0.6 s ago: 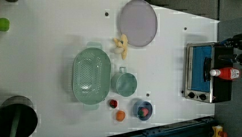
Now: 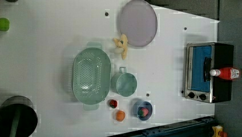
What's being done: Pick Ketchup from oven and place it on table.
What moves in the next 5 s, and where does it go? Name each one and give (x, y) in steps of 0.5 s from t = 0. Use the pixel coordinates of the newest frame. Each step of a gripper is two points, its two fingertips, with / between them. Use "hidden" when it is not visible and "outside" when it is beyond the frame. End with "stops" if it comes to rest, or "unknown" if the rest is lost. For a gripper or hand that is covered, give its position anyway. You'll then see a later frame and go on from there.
red ketchup bottle: (227, 73) (227, 73) (227, 73) (227, 73) (227, 73) (228, 73) (228, 73) (234, 69) (237, 67) (221, 68) (171, 75)
robot gripper: outside outside outside (233, 67)/(231, 84) (232, 67)/(230, 83) (232, 67)/(230, 82) (232, 67)/(230, 81) (236, 64)/(234, 78) outside outside (166, 64)/(179, 75)

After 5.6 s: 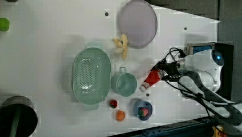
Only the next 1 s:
red ketchup bottle: (154, 78) (150, 75) (150, 74)
robot gripper: (150, 70)/(161, 79) (153, 64)/(161, 77) (174, 56)/(183, 70)

